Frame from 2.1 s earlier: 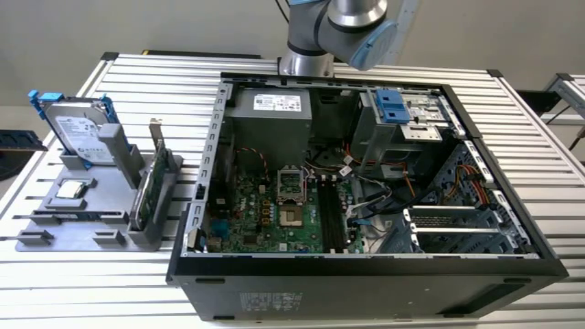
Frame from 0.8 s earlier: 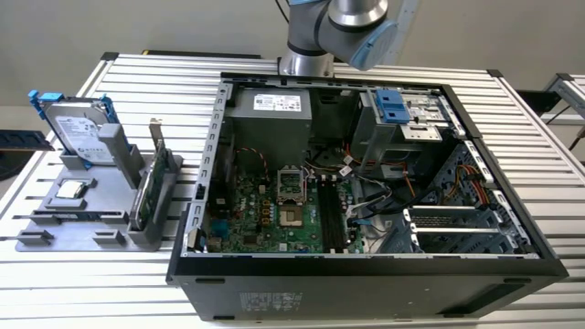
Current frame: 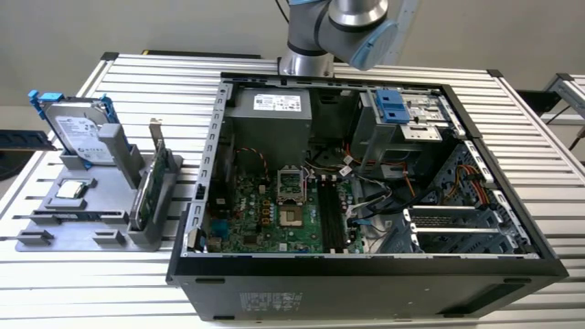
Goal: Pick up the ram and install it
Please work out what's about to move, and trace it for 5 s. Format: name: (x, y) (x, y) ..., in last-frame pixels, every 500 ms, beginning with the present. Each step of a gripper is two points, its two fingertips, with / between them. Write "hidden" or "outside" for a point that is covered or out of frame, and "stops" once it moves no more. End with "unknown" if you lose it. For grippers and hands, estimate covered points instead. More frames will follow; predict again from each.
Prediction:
RAM stick: (12, 141) (13, 141) (14, 141) (16, 141) (17, 141) (18, 141) (21, 141) (23, 141) (26, 141) (29, 141) (32, 141)
gripper: outside outside outside outside (1, 147)/(1, 147) (5, 147)/(5, 147) (10, 147)/(10, 147) (15, 147)/(15, 147) (19, 147)/(19, 147) (24, 147)/(24, 147) (28, 147)/(28, 147)

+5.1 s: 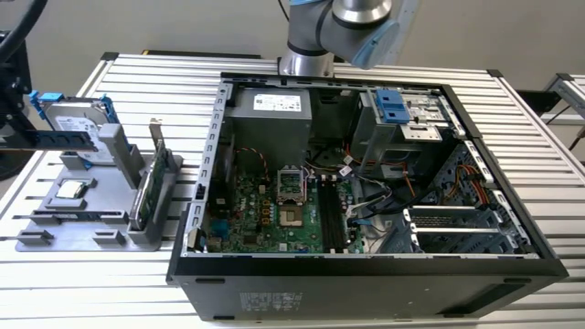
RAM stick: (33, 141) (36, 141) (40, 141) (44, 141) (46, 141) (49, 141) (53, 141) (57, 141) (61, 141) (65, 141) (69, 141)
gripper: (29, 147)/(29, 147) (33, 147)/(33, 147) (38, 147)/(38, 147) (41, 147)/(41, 147) (45, 147)/(45, 147) (49, 147)/(49, 147) (53, 147)/(53, 147) (57, 147)/(57, 147) (61, 147)/(61, 147) (66, 147)/(66, 147) (70, 147)/(70, 147)

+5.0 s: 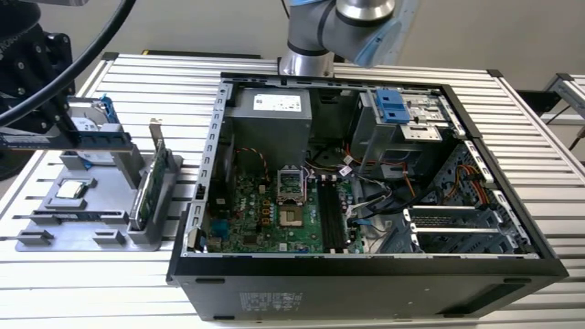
RAM stick: (69, 141) (73, 141) (77, 141) (81, 141) (85, 141) (89, 141) (93, 141) (97, 141) (101, 142) (106, 142) (110, 142)
gripper: (70, 147)/(70, 147) (74, 147)/(74, 147) (78, 147)/(78, 147) (82, 147)/(82, 147) (87, 147)/(87, 147) (91, 147)/(91, 147) (95, 147)/(95, 147) (100, 147)/(100, 147) (104, 147)/(104, 147) (108, 147)/(108, 147) (112, 147)/(112, 147)

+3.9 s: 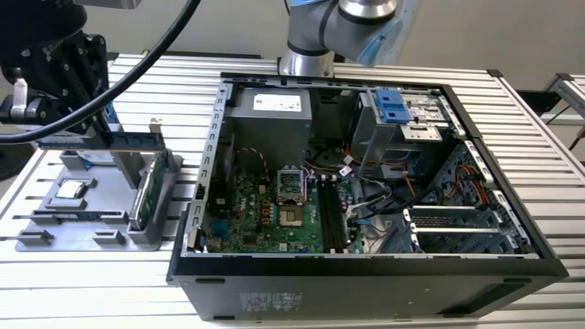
RAM stick: (101, 142) (105, 142) (109, 142) (114, 142) (118, 142) (122, 142) (125, 142) (130, 142) (134, 142) (138, 142) (141, 142)
gripper: (103, 147)/(103, 147) (107, 147)/(107, 147) (111, 147)/(111, 147) (116, 147)/(116, 147) (120, 147)/(120, 147) (124, 147)/(124, 147) (128, 147)/(128, 147) (132, 147)/(132, 147) (136, 147)/(136, 147) (140, 147)/(140, 147) (144, 147)/(144, 147)

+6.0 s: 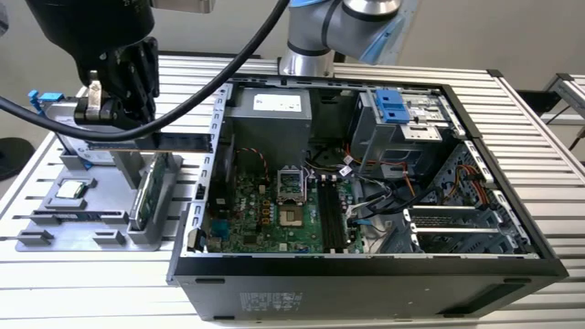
RAM stick: (149, 142) (153, 142) (157, 142) (160, 142) (164, 143) (167, 143) (171, 143) (175, 143) (179, 143) (183, 143) (187, 143)
gripper: (151, 147)/(151, 147) (155, 147)/(155, 147) (159, 147)/(159, 147) (163, 147)/(163, 147) (167, 147)/(167, 147) (170, 147)/(170, 147) (174, 147)/(174, 147) (178, 147)/(178, 147) (182, 147)/(182, 147) (186, 147)/(186, 147) (190, 147)/(190, 147)

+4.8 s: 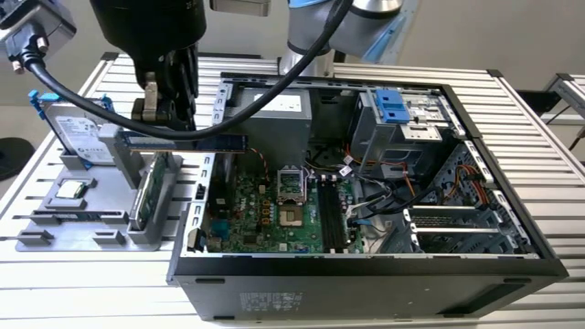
RAM stick: (186, 143) (189, 143) (193, 143) (197, 143) (201, 143) (207, 143) (210, 143) (214, 143) (218, 143) (222, 143) (227, 143)
gripper: (189, 147)/(189, 147) (193, 147)/(193, 147) (197, 147)/(197, 147) (201, 147)/(201, 147) (205, 147)/(205, 147) (210, 147)/(210, 147) (215, 147)/(215, 147) (219, 147)/(219, 147) (223, 147)/(223, 147) (227, 147)/(227, 147) (231, 147)/(231, 147)

